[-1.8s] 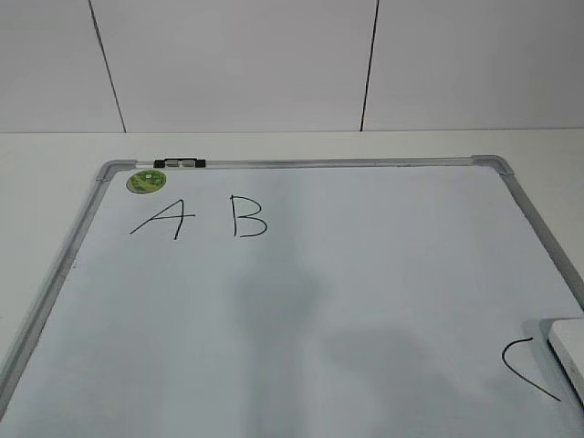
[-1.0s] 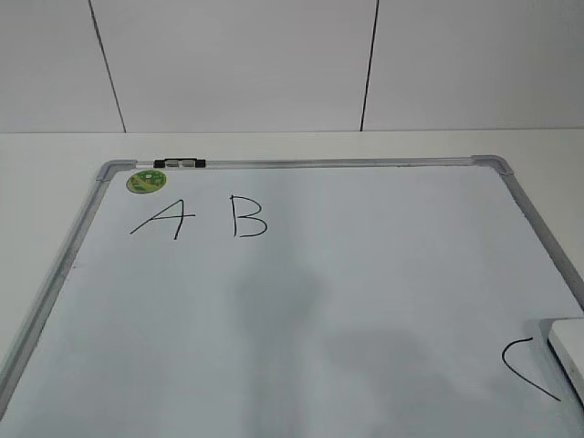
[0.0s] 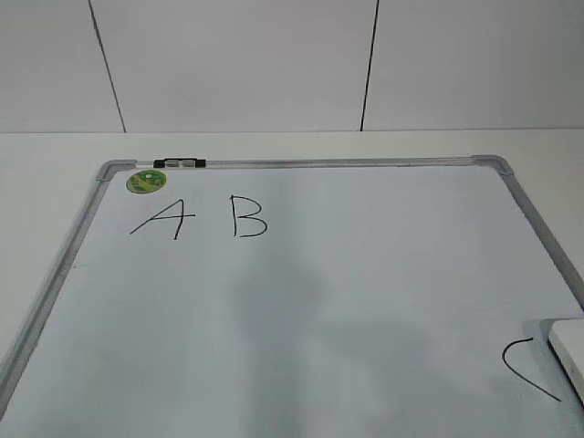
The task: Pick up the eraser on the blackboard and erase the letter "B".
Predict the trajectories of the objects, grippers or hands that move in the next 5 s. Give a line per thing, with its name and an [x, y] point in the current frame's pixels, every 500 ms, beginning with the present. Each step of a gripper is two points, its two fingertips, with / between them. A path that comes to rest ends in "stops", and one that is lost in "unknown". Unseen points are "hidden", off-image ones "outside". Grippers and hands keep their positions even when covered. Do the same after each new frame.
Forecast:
left gripper: outside outside outside [5, 244]/[33, 243] [21, 257]/[47, 257] [31, 265]/[55, 265] [39, 270]/[64, 270] [49, 272]/[63, 271] stops

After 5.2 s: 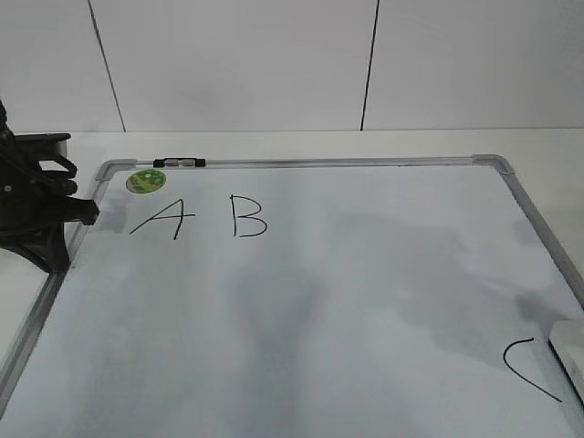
white eraser: [582, 365] [582, 365] [582, 365] [582, 365] [582, 365] [582, 358] [582, 323] [582, 288] [533, 252] [408, 215] [317, 200]
right gripper: outside [582, 381]/[582, 365] [578, 395]/[582, 379] [578, 397]/[582, 379] [578, 398]/[582, 379] [578, 391]/[582, 371] [577, 350]/[582, 332] [576, 309]/[582, 293] [521, 267]/[539, 251] [385, 223]/[427, 204] [287, 203]/[342, 183]

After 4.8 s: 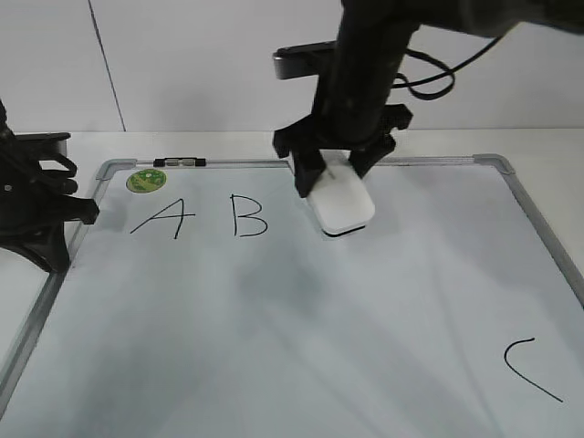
white eraser: [333, 193] [292, 210] [285, 218] [284, 218] [283, 218] [284, 219] [284, 219] [285, 216] [287, 212] [278, 215] [254, 228]
right gripper: [303, 196]/[360, 176] [263, 212]/[315, 192] [254, 220]/[305, 201] [253, 222]/[304, 202] [253, 227]/[305, 205] [254, 229]/[306, 207] [254, 228]/[305, 205] [257, 225]/[307, 201] [261, 221]/[310, 197] [247, 222]/[300, 203] [223, 235]/[276, 215]

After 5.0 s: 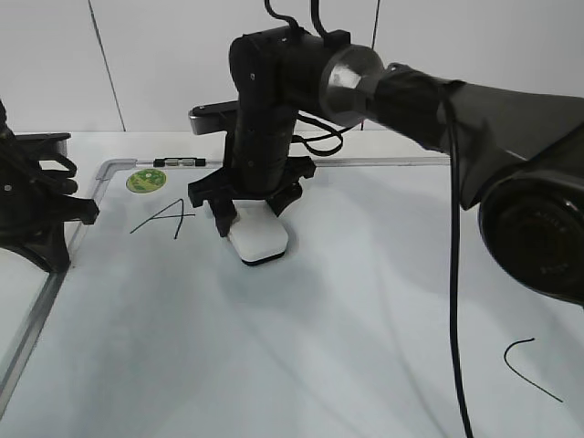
white eraser: [254, 228] [271, 215] [271, 211] [258, 215] [245, 218] [241, 219] [236, 219] [231, 220] [229, 221] [275, 197] [271, 198]
right gripper: [223, 235]/[276, 215] [241, 222]/[293, 203] [242, 218]/[293, 198] [229, 221]/[280, 200] [215, 224]/[266, 202] [212, 226]/[263, 202] [207, 227]/[258, 203] [202, 228]/[253, 204] [201, 228]/[251, 204] [248, 203]/[296, 185] [244, 204]/[294, 185]

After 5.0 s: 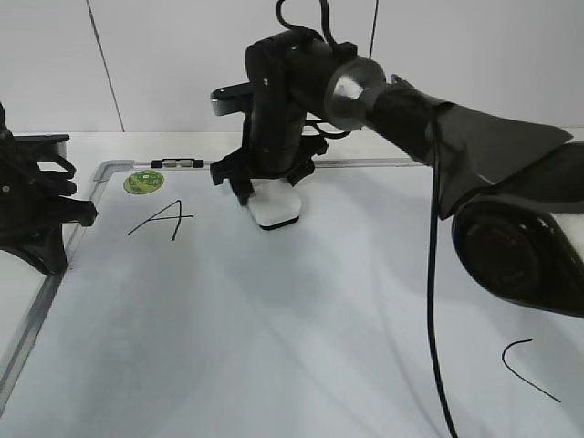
white eraser: [270, 198] [260, 202] [268, 201] [311, 189] [370, 170] [460, 194] [523, 216] [549, 223] [550, 229] [543, 236] [536, 243]
right gripper: [243, 204]/[293, 185] [232, 208]/[283, 190] [239, 208]/[290, 190] [282, 196]/[336, 179] [339, 180]/[397, 160] [425, 202]/[492, 185] [485, 221]/[557, 209] [510, 228]/[580, 217] [513, 233]/[580, 223] [509, 237]/[574, 230] [504, 242]/[568, 237]

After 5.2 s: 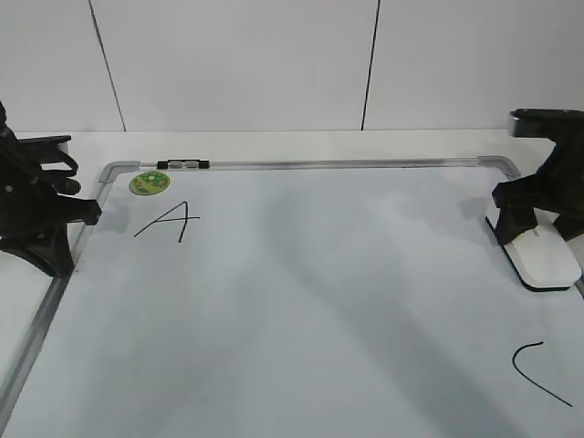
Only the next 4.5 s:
left gripper: [54, 276]/[67, 276] [44, 261]/[63, 260] [34, 246]/[59, 245] [24, 231]/[55, 230] [0, 210]/[6, 208] outside outside outside outside outside
right gripper: [503, 244]/[566, 240] [520, 197]/[572, 193] [537, 151]/[578, 147] [554, 104]/[582, 100] outside outside outside outside outside outside

